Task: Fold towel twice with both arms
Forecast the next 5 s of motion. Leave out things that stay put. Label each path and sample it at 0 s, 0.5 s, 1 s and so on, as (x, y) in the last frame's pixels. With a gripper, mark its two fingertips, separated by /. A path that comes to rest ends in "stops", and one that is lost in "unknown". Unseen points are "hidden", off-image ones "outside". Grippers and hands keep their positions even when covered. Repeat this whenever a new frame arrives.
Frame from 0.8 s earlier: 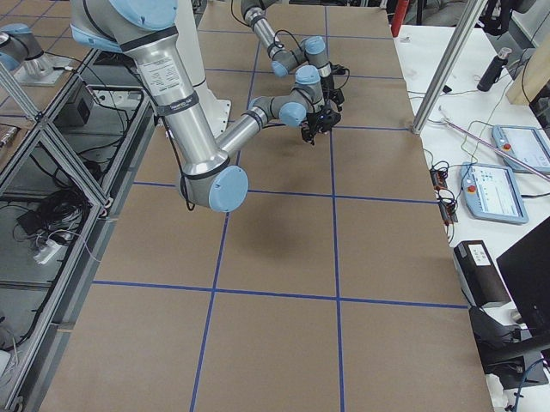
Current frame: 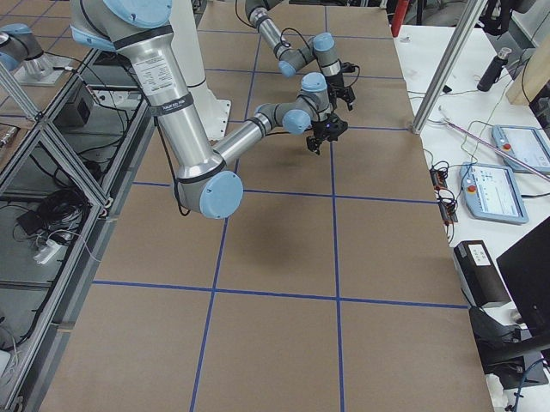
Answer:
robot's left gripper: (336, 109)/(351, 110) (338, 113)/(352, 114) (331, 119)/(345, 120) (336, 115)/(350, 117) (337, 116)/(351, 117) (342, 109)/(356, 110) (344, 89)/(358, 90) (328, 47)/(334, 53) (312, 24)/(308, 34) (304, 7)/(299, 14) outside/(295, 6)
robot's right gripper: (335, 141)/(319, 154) (335, 142)/(319, 155) (335, 143)/(318, 156) (334, 144)/(318, 157) (332, 148)/(316, 160) (332, 147)/(316, 160) (340, 146)/(324, 159) (346, 161)/(334, 178) (341, 181)/(337, 204) (321, 210)/(327, 235) (315, 225)/(323, 251)

